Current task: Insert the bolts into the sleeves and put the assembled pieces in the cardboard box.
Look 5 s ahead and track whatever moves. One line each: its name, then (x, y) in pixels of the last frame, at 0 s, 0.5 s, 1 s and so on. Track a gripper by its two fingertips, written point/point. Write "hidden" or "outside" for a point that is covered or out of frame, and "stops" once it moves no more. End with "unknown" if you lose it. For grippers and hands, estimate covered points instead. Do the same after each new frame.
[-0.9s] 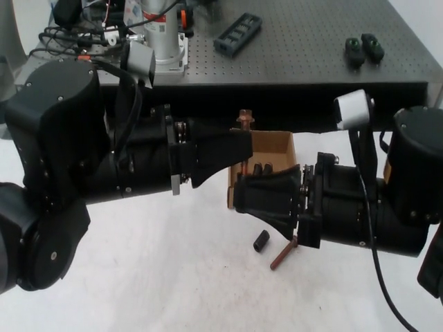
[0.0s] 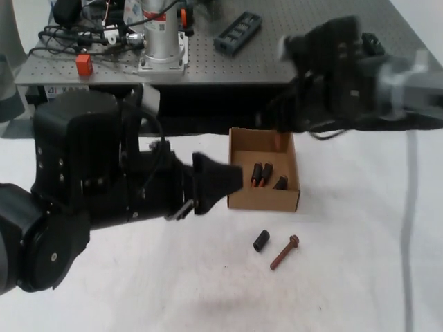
rusty bolt: (278, 136) (278, 169) (284, 171) stops
black sleeve: hidden (275, 160) (283, 162) stops
black sleeve: (261, 241) (261, 241) (261, 241) (261, 241) (261, 240) hidden hidden hidden hidden (235, 220) (240, 199)
rusty bolt: (284, 252) (284, 252) (284, 252) (284, 252) (284, 252) (284, 252) (282, 251) (279, 222) (278, 176) (276, 129) (269, 122)
left gripper: (242, 179)/(239, 174) (253, 222)/(231, 210) (282, 244)/(257, 246) (282, 250)/(258, 248) (284, 248)/(257, 244) (195, 221)/(173, 223) (170, 249)/(149, 244) (177, 253)/(160, 246) (206, 241)/(194, 234) (234, 228)/(228, 222) (246, 203)/(240, 198)
right gripper: (276, 129)/(274, 122) (278, 137)/(269, 129) (295, 112)/(287, 101) (310, 146)/(311, 133) (330, 175)/(325, 145) (308, 240)/(287, 234) (298, 250)/(280, 243) (289, 226)/(276, 219) (281, 179)/(275, 173) (272, 132)/(274, 126) (268, 121)/(271, 115)

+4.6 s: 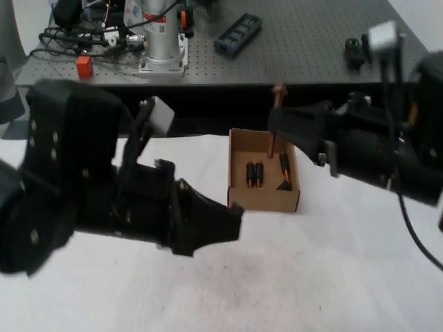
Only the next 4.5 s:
black sleeve: (235, 220) (241, 194) (247, 168) (252, 149) (253, 160) (254, 170) (257, 172) (262, 177) stops
rusty bolt: (276, 120) (268, 122) (260, 125) (254, 131) (253, 156) (252, 175) (254, 176) (263, 181) stops
assembled bolt and sleeve: (259, 176) (259, 176) (259, 176) (259, 176) (259, 176) (260, 176) (264, 176) (275, 178) stops
left gripper: (240, 225)/(235, 220) (247, 198)/(242, 192) (254, 170)/(248, 165) (259, 150)/(253, 145) (258, 162)/(250, 160) (255, 165)/(246, 164) (244, 130)/(233, 129) (166, 189)/(138, 165) (35, 248)/(39, 321) (53, 304)/(48, 308)
right gripper: (271, 123)/(274, 117) (267, 121)/(271, 114) (263, 118)/(267, 112) (272, 118)/(276, 112) (330, 129)/(335, 120) (377, 136)/(384, 124) (385, 129)/(392, 115) (407, 195)/(412, 181) (442, 282)/(442, 275) (414, 275)/(430, 268)

